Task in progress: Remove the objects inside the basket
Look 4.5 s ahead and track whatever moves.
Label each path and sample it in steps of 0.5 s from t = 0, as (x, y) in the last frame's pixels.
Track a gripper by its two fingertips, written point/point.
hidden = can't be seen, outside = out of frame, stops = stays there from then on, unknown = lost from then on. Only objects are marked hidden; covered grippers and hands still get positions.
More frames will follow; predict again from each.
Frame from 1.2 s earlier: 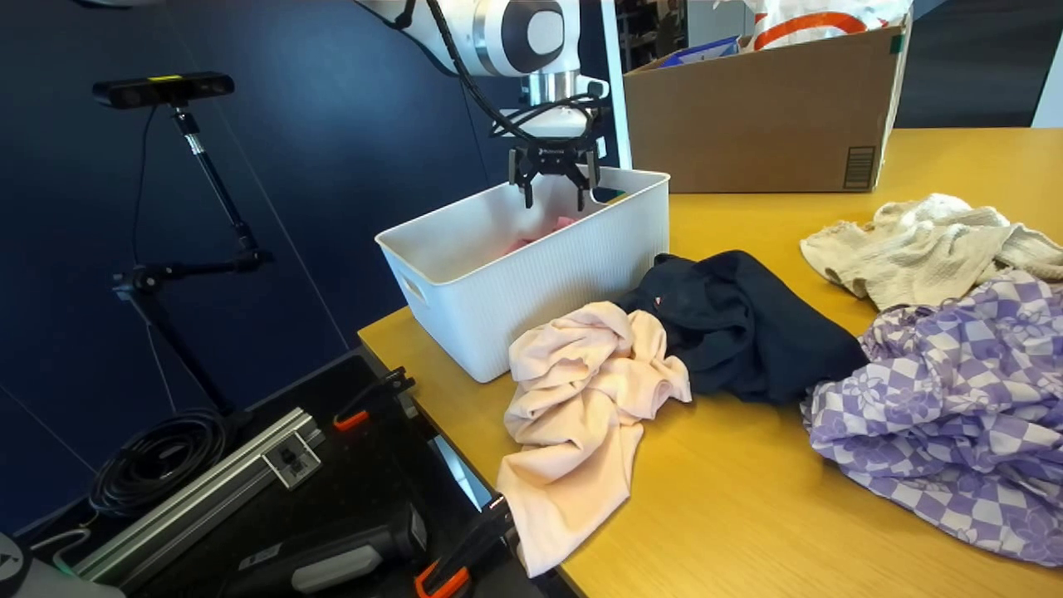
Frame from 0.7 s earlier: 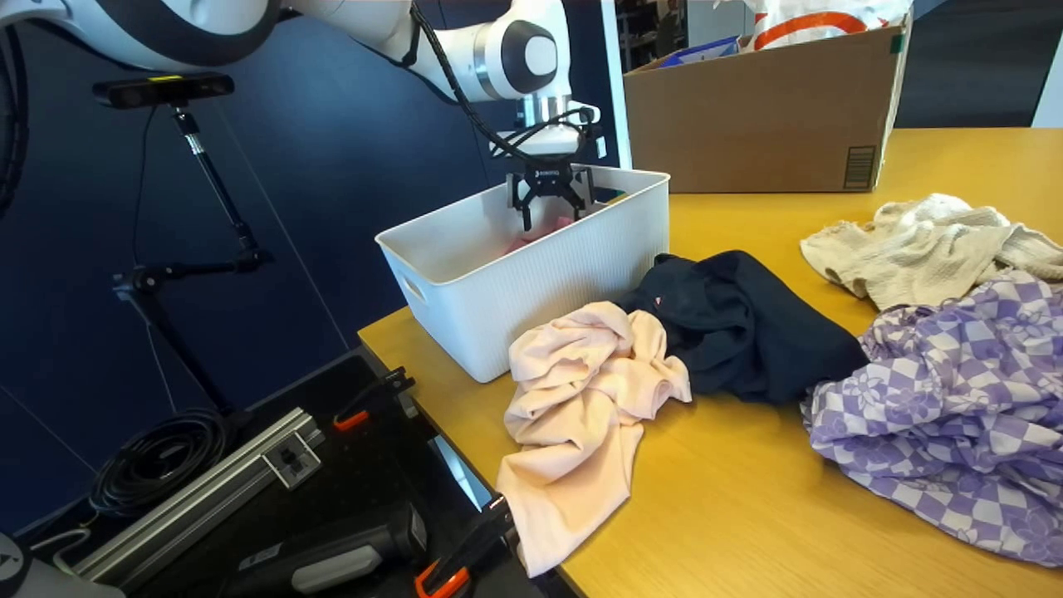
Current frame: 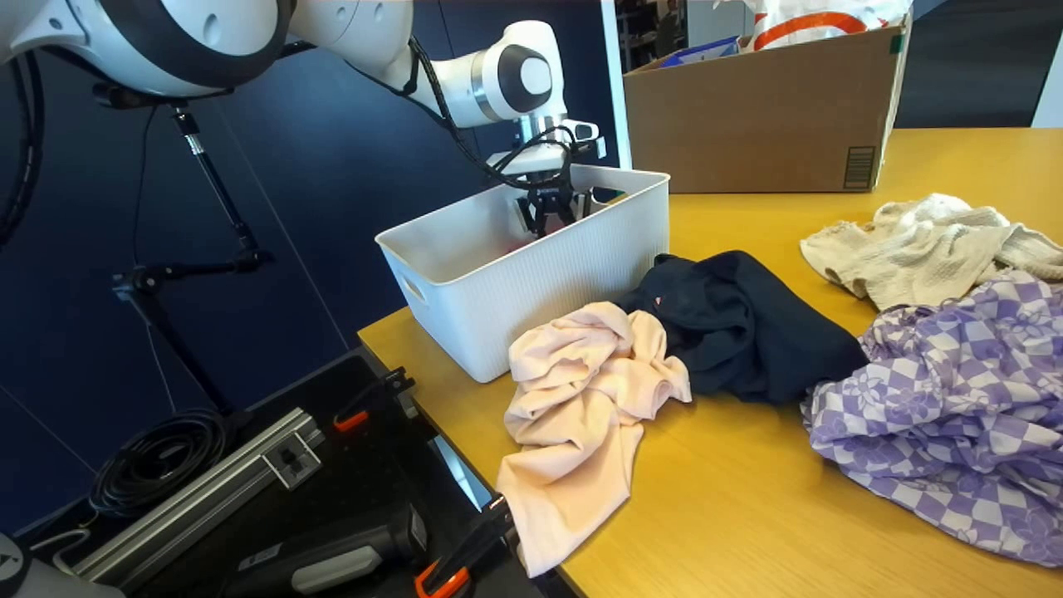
pink and orange shirt: (551, 256) (565, 213) (578, 169) (582, 126) (552, 84) (547, 199) (625, 387) (690, 475) (746, 510) (746, 507)
gripper: (573, 250)/(546, 251) (569, 246)/(564, 246) (581, 188)/(576, 189) (591, 102)/(586, 104) (548, 51)/(543, 55) (519, 175)/(516, 177) (616, 360)/(610, 356) (684, 464)/(677, 458) (744, 502)/(729, 488) (789, 373)/(722, 337)

